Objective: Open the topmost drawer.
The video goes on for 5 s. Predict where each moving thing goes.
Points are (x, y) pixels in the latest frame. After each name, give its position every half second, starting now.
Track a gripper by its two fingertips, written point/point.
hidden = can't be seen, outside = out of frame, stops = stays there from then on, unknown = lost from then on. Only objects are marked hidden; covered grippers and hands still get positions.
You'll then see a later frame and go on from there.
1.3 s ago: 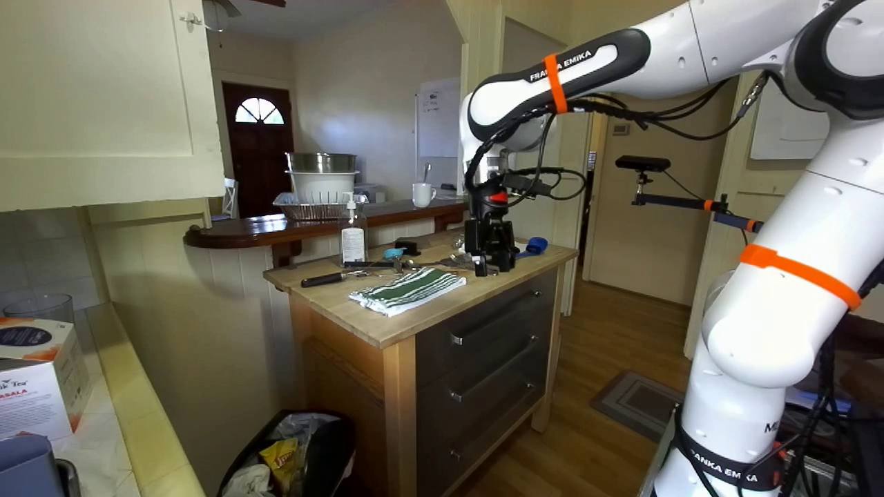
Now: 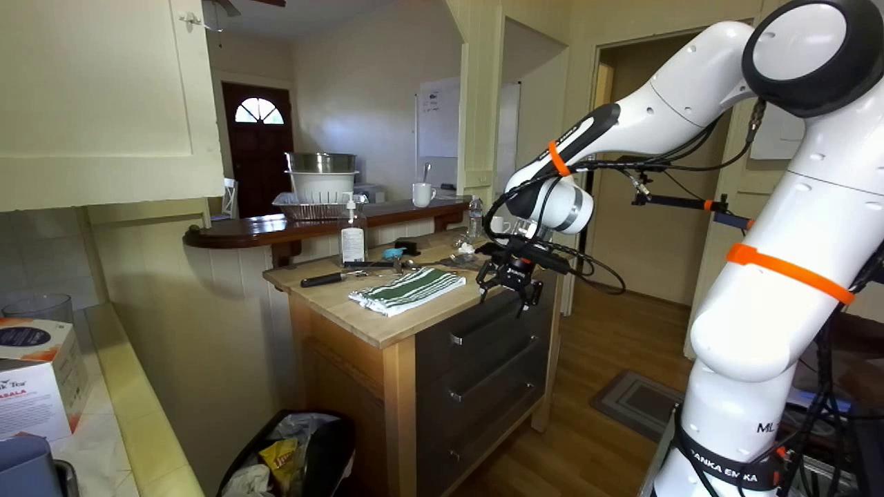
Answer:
gripper: (514, 318)/(481, 306) (518, 317)/(485, 304) (539, 320)/(510, 305) (533, 315)/(507, 298) (528, 314)/(504, 296) (522, 324)/(500, 305) (516, 328)/(501, 314) (509, 331)/(497, 318) (503, 333)/(494, 323) (500, 329)/(496, 326) (517, 337)/(514, 334)

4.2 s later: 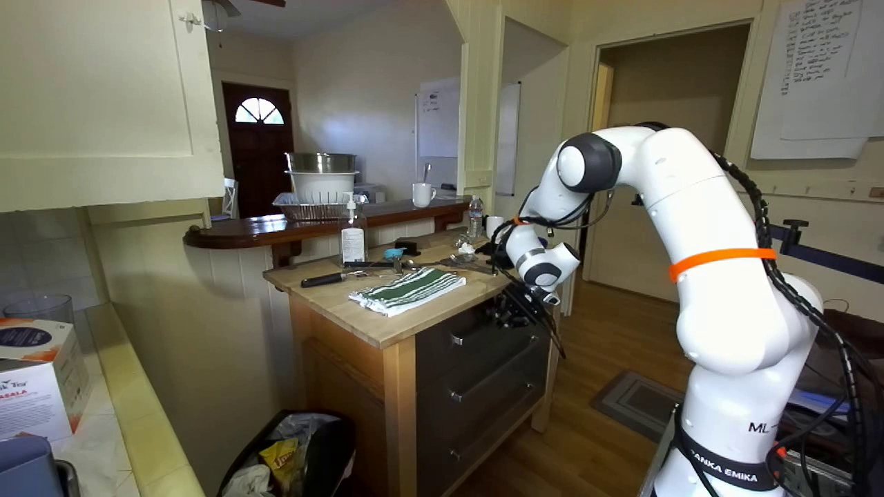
dark-fronted wooden utensil drawer: (467, 324) (471, 327) (481, 333) (492, 341) stops
gripper: (498, 329)/(494, 324) (504, 331)/(500, 328) (531, 342)/(528, 340) (558, 352)/(551, 346) (570, 333)/(550, 314) (583, 316)/(555, 298) (564, 270)/(544, 262) (532, 278)/(529, 278) (532, 307)/(532, 306) (531, 314)/(531, 314) (539, 315)/(539, 315)

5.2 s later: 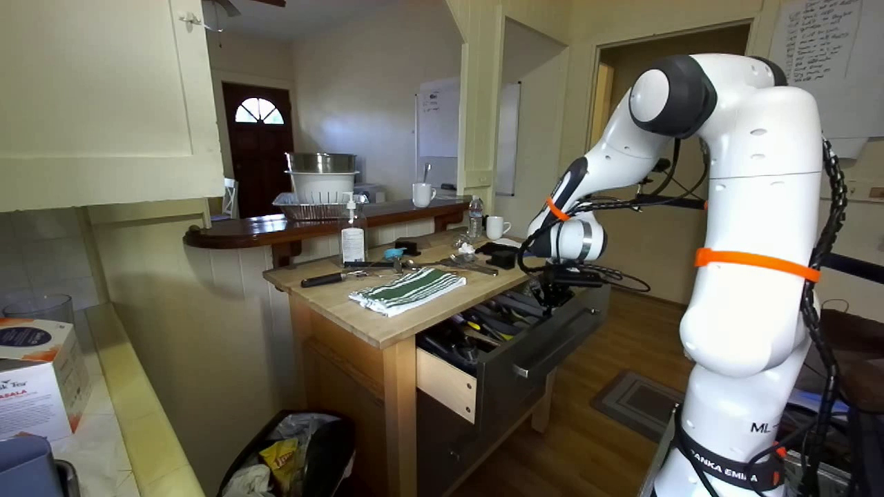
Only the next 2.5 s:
dark-fronted wooden utensil drawer: (499, 345) (514, 353) (530, 362) (535, 364) (539, 367) (541, 369)
gripper: (545, 317)/(544, 317) (566, 331)/(566, 331) (557, 324)/(557, 324) (549, 288)/(537, 287) (547, 242)/(523, 245) unknown

